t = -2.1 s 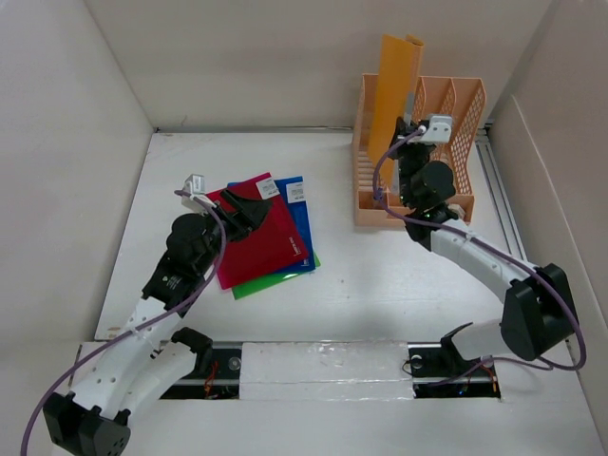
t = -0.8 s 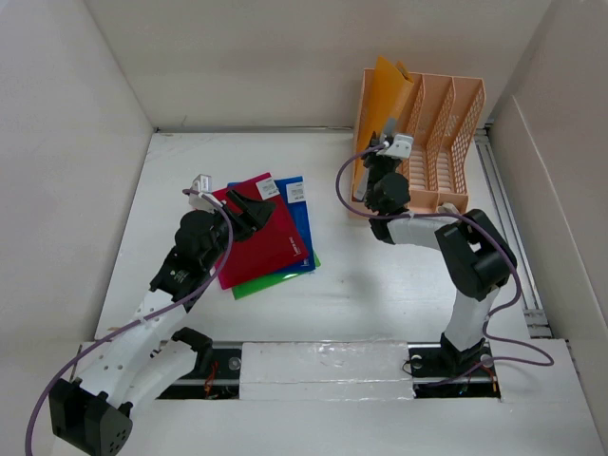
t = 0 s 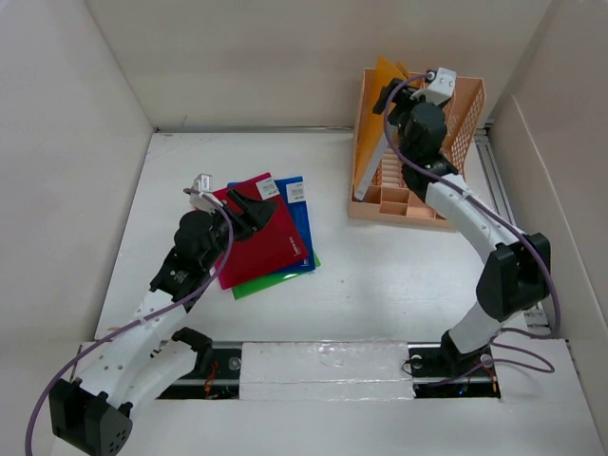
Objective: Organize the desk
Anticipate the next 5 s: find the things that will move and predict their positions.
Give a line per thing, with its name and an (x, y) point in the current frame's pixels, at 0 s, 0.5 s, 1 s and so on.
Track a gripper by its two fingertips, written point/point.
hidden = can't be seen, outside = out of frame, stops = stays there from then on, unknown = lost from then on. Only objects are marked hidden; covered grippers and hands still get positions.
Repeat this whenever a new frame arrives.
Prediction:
orange folder: (381, 123) (378, 125) (377, 130) (383, 115) (384, 111) (384, 110) (382, 109) (381, 107) (381, 106) (381, 110) (380, 117)
robot's right gripper: (384, 87)/(414, 96) (383, 96)/(402, 101) (389, 101)/(401, 104) (389, 90)/(400, 90) (390, 92)/(401, 90) (387, 99)/(399, 97) (381, 98)/(394, 96) (384, 94)/(397, 91) (384, 98)/(396, 95) (381, 105)/(392, 103) (372, 117)/(397, 115)

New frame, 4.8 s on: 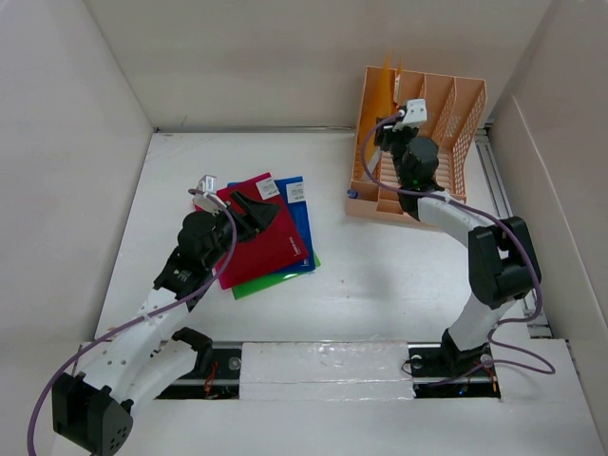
red folder: (251, 230) (251, 230) (251, 230) (251, 230) (251, 230) (249, 229) (247, 226) (246, 222) (242, 211) (265, 151) (434, 99)
robot's left gripper: (264, 213)/(278, 205) (261, 212)/(275, 204) (247, 229)/(258, 219) (218, 256)/(231, 239) (207, 274)/(216, 258) (216, 269)/(223, 260) (213, 267)/(219, 258) (212, 267)/(217, 259) (214, 264)/(224, 251) (215, 218)/(224, 206) (235, 218)/(245, 209)
robot's right gripper: (377, 117)/(392, 115) (381, 112)/(402, 113) (302, 197)/(312, 196) (288, 214)/(300, 214) (277, 223)/(292, 221) (273, 223)/(288, 222) (277, 223)/(283, 224) (263, 244)/(270, 244) (264, 238)/(267, 237) (284, 188)/(287, 187) (407, 143)/(411, 144)

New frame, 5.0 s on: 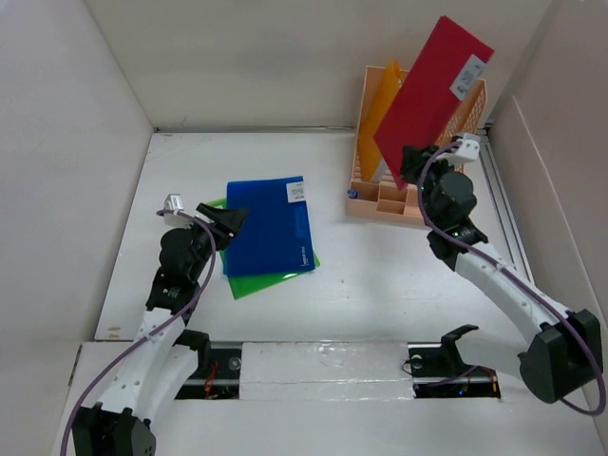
red folder: (432, 101) (456, 84) (475, 78) (439, 91) (427, 104) (417, 116) (414, 120) (413, 115) (412, 109) (410, 109) (402, 119)
robot's right gripper: (403, 144)/(407, 145) (431, 129)/(435, 129) (441, 126)/(445, 127) (414, 135)/(418, 135) (399, 141)/(403, 142) (386, 151)/(403, 154) (404, 119)/(421, 125) (421, 107)/(421, 107) (417, 107)/(417, 107) (418, 100)/(418, 100) (409, 118)/(409, 118)

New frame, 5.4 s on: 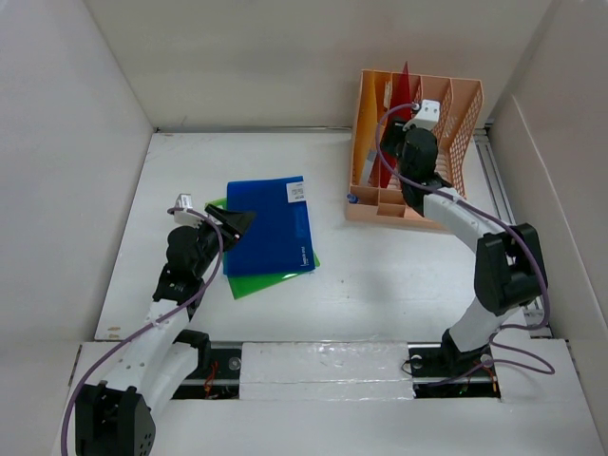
red folder: (395, 128) (403, 128) (409, 128) stops
blue folder: (268, 226) (268, 226) (268, 226) (268, 226) (264, 227) (267, 229) (280, 271) (278, 281) (266, 283) (270, 280) (276, 279)
robot's left gripper: (243, 221)/(252, 212) (240, 224)/(247, 216) (232, 232)/(234, 229) (228, 250)/(234, 243) (227, 255)/(232, 249) (229, 257)/(235, 249) (230, 255)/(236, 248) (234, 259)/(239, 254) (236, 259)/(241, 254) (244, 253)/(252, 246) (279, 232)/(301, 224)
robot's right gripper: (388, 128)/(406, 131) (396, 116)/(421, 125) (342, 196)/(347, 196) (312, 244)/(325, 243) (304, 241)/(304, 241) (307, 235)/(307, 235) (330, 285)/(330, 285) (312, 285)/(325, 284) (304, 293)/(308, 292) (311, 288)/(311, 288) (323, 283)/(323, 283)

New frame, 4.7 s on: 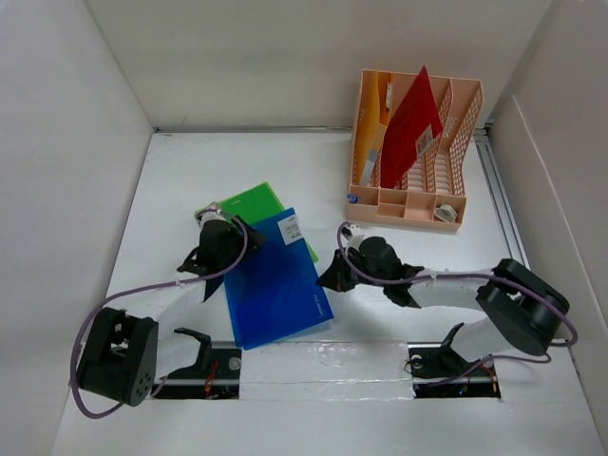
blue folder: (274, 278) (276, 281) (275, 284) (275, 285) (276, 286) (277, 286) (277, 285) (278, 283) (291, 252) (310, 204) (330, 155)
green folder: (255, 240) (256, 240) (256, 240) (256, 240) (256, 240) (257, 240) (262, 239) (268, 239) (272, 239) (275, 239) (278, 239)
robot's left gripper: (251, 246)/(264, 236) (288, 227)/(312, 221) (285, 233)/(303, 231) (299, 236)/(311, 237) (256, 241)/(269, 237) (224, 268)/(244, 250) (226, 282)/(239, 269) (230, 274)/(243, 263) (234, 275)/(246, 264) (233, 271)/(245, 261) (228, 216)/(240, 205)
robot's right gripper: (316, 282)/(316, 282) (320, 284)/(320, 284) (319, 282)/(319, 282) (317, 281)/(317, 281) (309, 291)/(320, 285) (311, 278)/(326, 275) (302, 276)/(313, 274) (309, 288)/(315, 286) (303, 288)/(309, 286) (297, 279)/(299, 278) (331, 177)/(334, 176)

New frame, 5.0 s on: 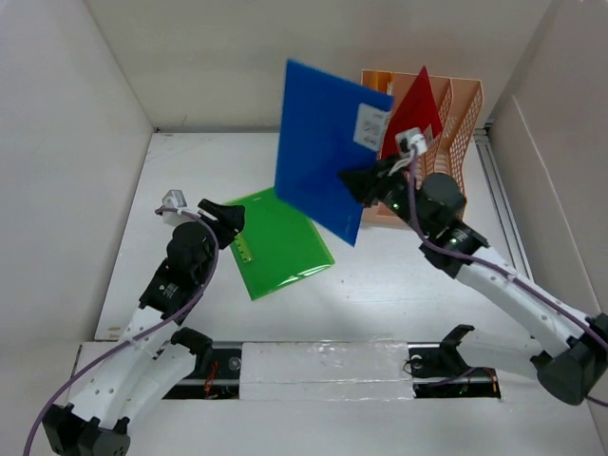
blue folder: (331, 152) (390, 115) (435, 95) (440, 95) (424, 106) (411, 115) (413, 112) (415, 114) (411, 115) (410, 117) (410, 125)
robot's left gripper: (229, 217)/(242, 206) (244, 223)/(257, 213) (246, 224)/(259, 214) (246, 225)/(259, 215) (246, 225)/(259, 216) (247, 226)/(260, 216) (247, 226)/(260, 217) (248, 226)/(261, 217) (248, 226)/(261, 216) (248, 225)/(261, 216) (238, 233)/(251, 221)
robot's right gripper: (337, 171)/(340, 170) (437, 110)/(442, 110) (448, 103)/(453, 104) (420, 121)/(424, 122) (401, 133)/(405, 134) (403, 128)/(407, 129) (405, 129)/(409, 130) (410, 130)/(414, 132) (409, 137)/(413, 138) (403, 137)/(417, 142) (404, 133)/(426, 144)

